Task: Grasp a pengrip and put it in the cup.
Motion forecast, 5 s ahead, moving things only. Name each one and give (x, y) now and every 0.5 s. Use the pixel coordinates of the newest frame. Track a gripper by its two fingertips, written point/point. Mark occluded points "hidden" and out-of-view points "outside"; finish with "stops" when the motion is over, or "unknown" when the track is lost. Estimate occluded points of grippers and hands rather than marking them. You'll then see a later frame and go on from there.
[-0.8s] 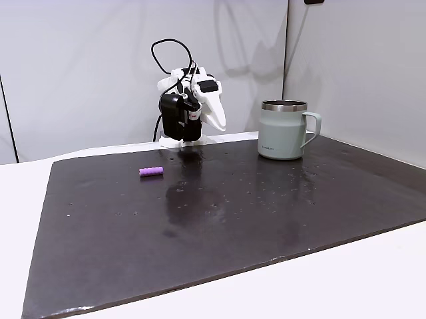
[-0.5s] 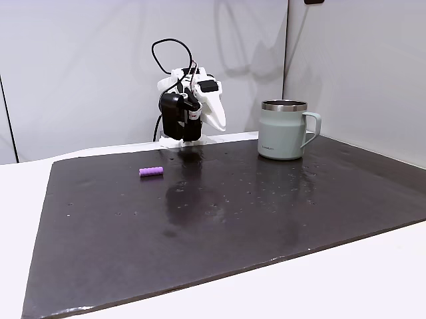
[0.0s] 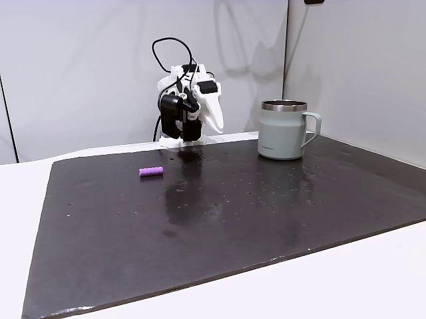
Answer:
purple pen grip: (151, 171) (151, 171) (151, 171) (151, 171) (151, 171) (151, 171) (151, 171) (151, 171) (149, 169) (145, 137) (162, 93)
white robot gripper: (222, 130)/(220, 133) (211, 78)/(206, 88) (184, 64)/(176, 80) (161, 93)/(154, 100) (156, 117)/(149, 119) (150, 140)/(144, 138) (144, 163)/(138, 156) (151, 178)/(145, 168) (150, 173)/(148, 168) (146, 140)/(144, 136) (163, 94)/(161, 92)

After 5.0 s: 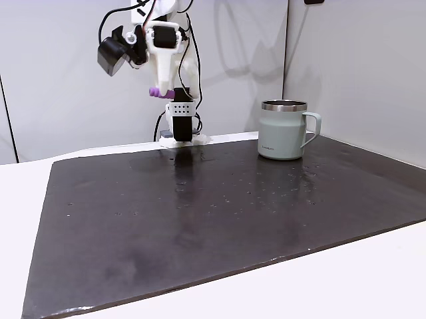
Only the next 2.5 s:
purple pen grip: (162, 93) (226, 80) (270, 75) hidden hidden hidden
white robot gripper: (163, 94)/(161, 92) (228, 80)/(224, 79) (274, 75)/(267, 74) (295, 70)/(271, 78) (313, 65)/(274, 82) (317, 60)/(274, 82)

